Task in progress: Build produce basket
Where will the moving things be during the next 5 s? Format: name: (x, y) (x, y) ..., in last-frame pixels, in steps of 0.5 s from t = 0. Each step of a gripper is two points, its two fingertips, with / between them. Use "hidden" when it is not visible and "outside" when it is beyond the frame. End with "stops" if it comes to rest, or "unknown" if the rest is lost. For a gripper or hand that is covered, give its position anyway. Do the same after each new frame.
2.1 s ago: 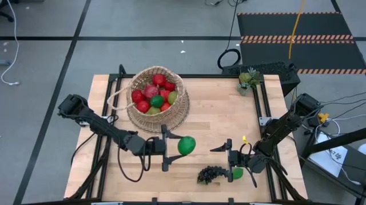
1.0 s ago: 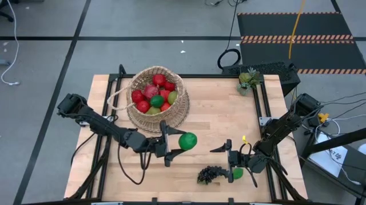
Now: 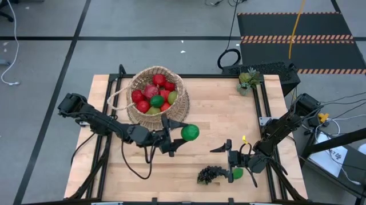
dark green lime: (190, 132) (190, 133) (190, 132) (190, 132) (190, 132) (188, 130) (182, 122) (175, 115) (160, 90) (154, 80) (156, 80)
robot's left gripper: (188, 126)/(190, 139) (189, 127)/(190, 138) (188, 126)/(190, 139) (188, 125)/(190, 140) (188, 125)/(190, 141) (188, 125)/(190, 141) (188, 125)/(191, 141) (175, 111)/(181, 127) (156, 86)/(164, 99) (149, 78)/(159, 87) (150, 78)/(160, 86)

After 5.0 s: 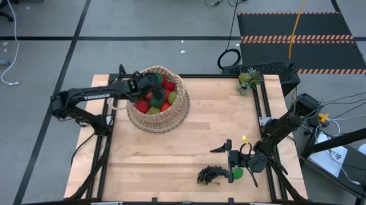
dark green lime: (156, 80) (161, 83) (165, 85) stops
robot's left gripper: (150, 78)/(160, 86) (150, 77)/(159, 85) (153, 78)/(164, 88) (160, 80)/(169, 89) (163, 107)/(168, 117) (163, 129)/(167, 140) stops
robot's right gripper: (210, 168)/(210, 152) (210, 168)/(210, 152) (210, 168)/(210, 152) (210, 168)/(210, 152) (212, 179)/(211, 162) (233, 191)/(229, 175) (243, 181)/(238, 167) (241, 179)/(235, 166) (240, 178)/(235, 169) (238, 182)/(235, 173) (232, 180)/(229, 171)

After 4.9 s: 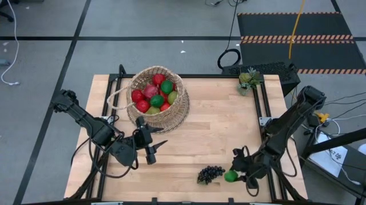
bright green lime: (231, 176) (224, 171) (218, 166) (211, 161) (208, 162) (205, 163) (203, 165) stops
robot's left gripper: (164, 129)/(168, 140) (177, 139)/(178, 155) (187, 140)/(186, 157) (191, 151)/(188, 165) (203, 157)/(198, 168) (205, 160)/(198, 171) (204, 160)/(197, 171) (207, 163)/(200, 173) stops
robot's right gripper: (234, 181)/(231, 172) (226, 174)/(224, 165) (218, 169)/(216, 160) (213, 166)/(211, 156) (210, 165)/(207, 156) (206, 168)/(203, 159) (205, 169)/(202, 160) (205, 169)/(202, 160) (205, 169)/(202, 161) (206, 171)/(202, 161) (210, 174)/(204, 160)

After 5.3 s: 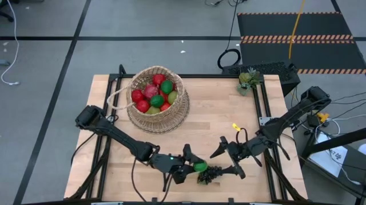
bright green lime: (200, 166) (191, 161) (184, 154) (184, 154) (184, 154) (184, 154) (184, 154) (184, 151) (179, 135) (160, 93) (150, 74)
robot's left gripper: (203, 163)/(200, 170) (191, 152)/(191, 162) (185, 148)/(187, 161) (185, 147)/(188, 161) (185, 147)/(188, 161) (185, 147)/(188, 161) (186, 148)/(187, 159) (187, 151)/(186, 156) (184, 131)/(187, 140) (154, 86)/(164, 94) (145, 66)/(156, 73)
robot's right gripper: (216, 173)/(210, 158) (218, 173)/(212, 158) (217, 172)/(212, 157) (217, 172)/(212, 157) (217, 172)/(212, 157) (217, 172)/(212, 157) (216, 170)/(211, 155) (215, 168)/(210, 153) (214, 167)/(209, 151) (212, 163)/(207, 146) (208, 155)/(205, 138)

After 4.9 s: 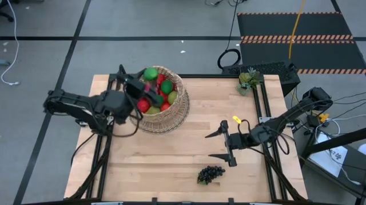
bright green lime: (150, 74) hidden hidden hidden hidden (157, 82) stops
robot's left gripper: (148, 69)/(158, 76) (147, 74)/(156, 80) (148, 80)/(157, 85) (149, 82)/(157, 85) (149, 83)/(160, 89) (152, 87)/(163, 94) (164, 116)/(169, 127) (180, 159)/(182, 172) (189, 183)/(187, 193) (194, 179)/(192, 189) (197, 169)/(196, 179)
robot's right gripper: (208, 155)/(205, 138) (208, 155)/(205, 138) (208, 155)/(205, 138) (208, 155)/(205, 139) (208, 156)/(205, 139) (208, 156)/(205, 141) (212, 177)/(209, 162) (208, 185)/(205, 170) (208, 190)/(204, 175) (213, 198)/(209, 186) (205, 184)/(204, 180)

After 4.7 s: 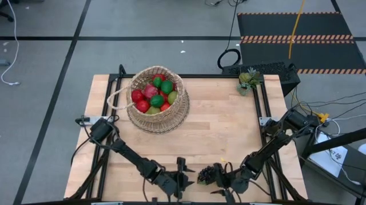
robot's left gripper: (195, 172)/(194, 182) (196, 170)/(195, 180) (199, 177)/(197, 187) (200, 172)/(198, 182) (200, 175)/(197, 184) (201, 175)/(199, 181) (198, 171)/(198, 171) (193, 161)/(191, 166) (193, 159)/(192, 169) (198, 160)/(196, 169) (199, 166)/(199, 167)
robot's right gripper: (210, 194)/(208, 185) (200, 174)/(200, 172) (199, 168)/(199, 166) (202, 165)/(202, 163) (204, 166)/(204, 164) (204, 166)/(204, 164) (205, 167)/(205, 165) stops

